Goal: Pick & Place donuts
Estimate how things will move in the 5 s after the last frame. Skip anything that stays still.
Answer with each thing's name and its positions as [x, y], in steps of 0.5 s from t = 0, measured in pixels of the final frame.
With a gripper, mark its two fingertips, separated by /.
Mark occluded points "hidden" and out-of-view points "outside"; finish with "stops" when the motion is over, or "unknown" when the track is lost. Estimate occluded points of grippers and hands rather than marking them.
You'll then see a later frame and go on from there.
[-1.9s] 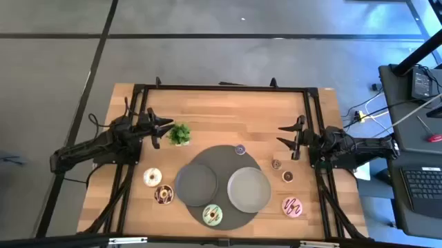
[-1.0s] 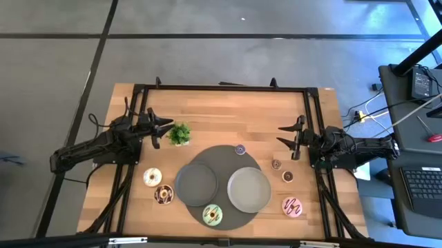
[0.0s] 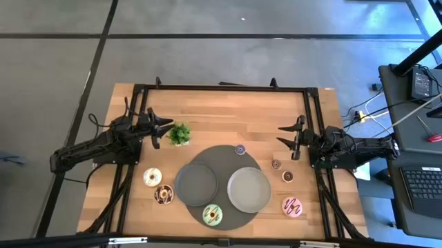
robot's right gripper: [277, 138]/[278, 129] [277, 138]/[278, 129] [277, 138]/[278, 129] [277, 138]/[278, 129] [280, 134]/[281, 126] [285, 130]/[286, 121] [272, 131]/[273, 122] [248, 145]/[250, 137] [240, 149]/[242, 142] stops

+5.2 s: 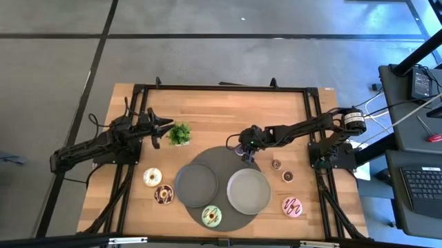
small purple donut: [240, 151] [240, 151] [243, 163] [246, 176] hidden hidden hidden [248, 181] stops
robot's right gripper: [241, 149]/[242, 147] [241, 151]/[242, 146] [242, 149]/[242, 147] [245, 171]/[245, 170] [246, 177]/[246, 175] [247, 179]/[247, 178] [247, 180]/[247, 178] [259, 178]/[260, 173] [277, 165]/[280, 161] stops

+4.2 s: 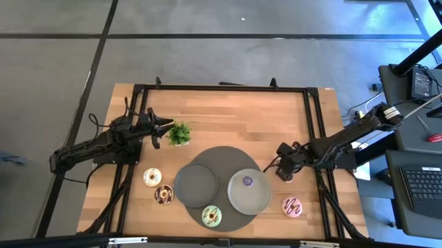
small brown drizzled donut: [276, 165] [276, 165] [276, 165] [276, 165] [266, 169] [260, 183] [259, 188] stops
robot's right gripper: [278, 165]/[280, 161] [277, 163]/[279, 159] [275, 164]/[280, 158] [277, 164]/[280, 159] [268, 167]/[269, 165] [259, 184]/[259, 182] stops

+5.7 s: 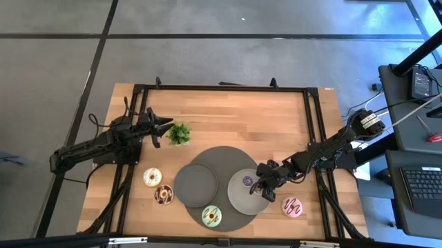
robot's right gripper: [258, 187]/[259, 185] [258, 188]/[259, 184] [259, 191]/[260, 185] [278, 179]/[282, 174] [282, 183]/[287, 178] [283, 182]/[286, 178] [285, 179]/[285, 179] [277, 181]/[278, 181] [248, 195]/[248, 195] stops

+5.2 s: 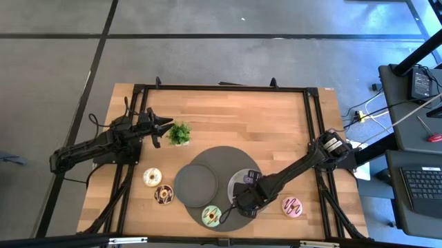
robot's left gripper: [173, 120]/[174, 124] [173, 120]/[174, 124] [173, 120]/[174, 124] [174, 129]/[174, 133] [177, 152]/[178, 156] [158, 168]/[161, 171] [149, 171]/[153, 174] [144, 171]/[148, 174] [146, 173]/[150, 176] stops
robot's right gripper: [246, 196]/[246, 194] [246, 198]/[247, 193] [255, 188]/[256, 183] [268, 169]/[269, 164] [270, 156]/[271, 152] [269, 158]/[270, 153] [266, 155]/[267, 150] [265, 151]/[266, 146] [264, 147]/[266, 142] stops

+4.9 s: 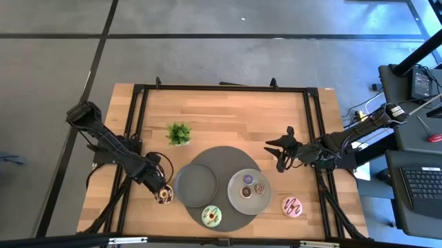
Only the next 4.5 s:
large white donut: hidden hidden hidden hidden hidden hidden hidden [177, 176] [191, 179] [192, 177]
robot's left gripper: [147, 175]/[150, 177] [146, 174]/[151, 177] [149, 172]/[156, 176] [150, 174]/[156, 178] [148, 174]/[155, 177] [150, 175]/[154, 178] [151, 175]/[151, 175] [180, 173]/[181, 174] [190, 171]/[191, 172] [191, 169]/[191, 170]

